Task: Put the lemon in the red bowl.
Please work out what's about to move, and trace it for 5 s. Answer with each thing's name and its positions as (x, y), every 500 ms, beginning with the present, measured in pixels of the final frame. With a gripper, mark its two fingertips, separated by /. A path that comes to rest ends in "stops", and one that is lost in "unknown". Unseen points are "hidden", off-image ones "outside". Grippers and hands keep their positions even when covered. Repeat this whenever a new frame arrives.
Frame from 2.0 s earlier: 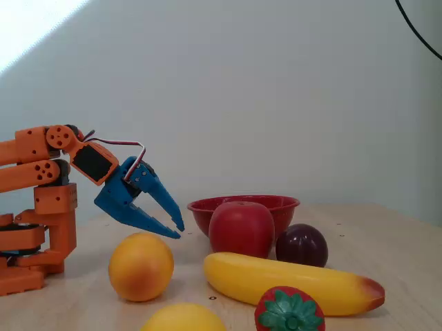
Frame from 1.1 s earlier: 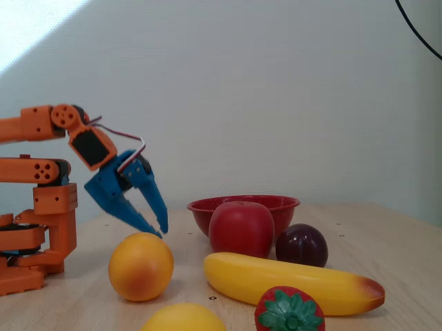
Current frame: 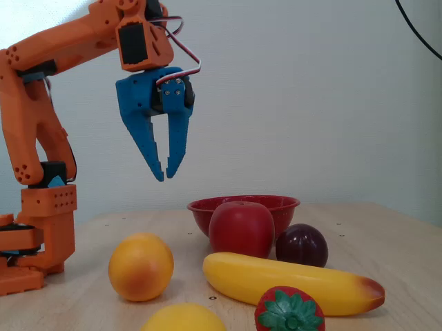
blue robot gripper: (162, 181)/(169, 178) (158, 199)/(168, 195) (131, 227)/(143, 223) (111, 251)/(179, 218) (92, 275)/(216, 214) (72, 299)/(252, 209) (82, 330)/(280, 259) (99, 330)/(296, 288) (111, 330)/(309, 299) (117, 330)/(317, 310) (121, 330)/(317, 317)

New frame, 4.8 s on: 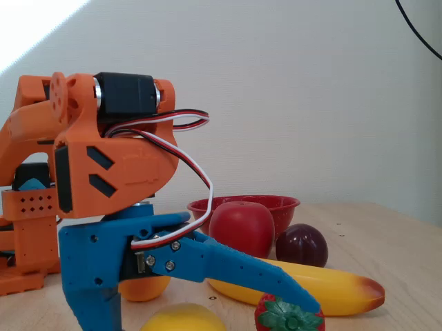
yellow lemon: (183, 330) (183, 330) (180, 330) (179, 330) (186, 330) (165, 327) (162, 260) (189, 207) (222, 162) (235, 146) (236, 168)
blue robot gripper: (121, 330)/(320, 310) (121, 330)/(312, 329) (121, 330)/(281, 330) (123, 330)/(256, 330) (131, 330)/(259, 330) (114, 330)/(231, 330) (122, 282)/(218, 274) (159, 232)/(234, 217) (202, 184)/(256, 165) (224, 168)/(262, 143) (228, 189)/(260, 162)

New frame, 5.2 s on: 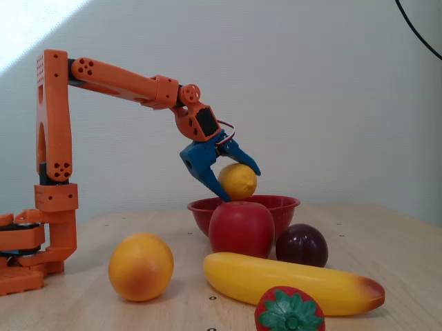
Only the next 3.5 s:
yellow lemon: (237, 182) (253, 212) (265, 216) stops
blue robot gripper: (229, 203)/(260, 174) (220, 205)/(260, 173) (221, 186)/(232, 179) (211, 171)/(216, 165) (185, 223)/(190, 217) (182, 236)/(186, 228) (179, 240)/(182, 233) (178, 242)/(181, 235)

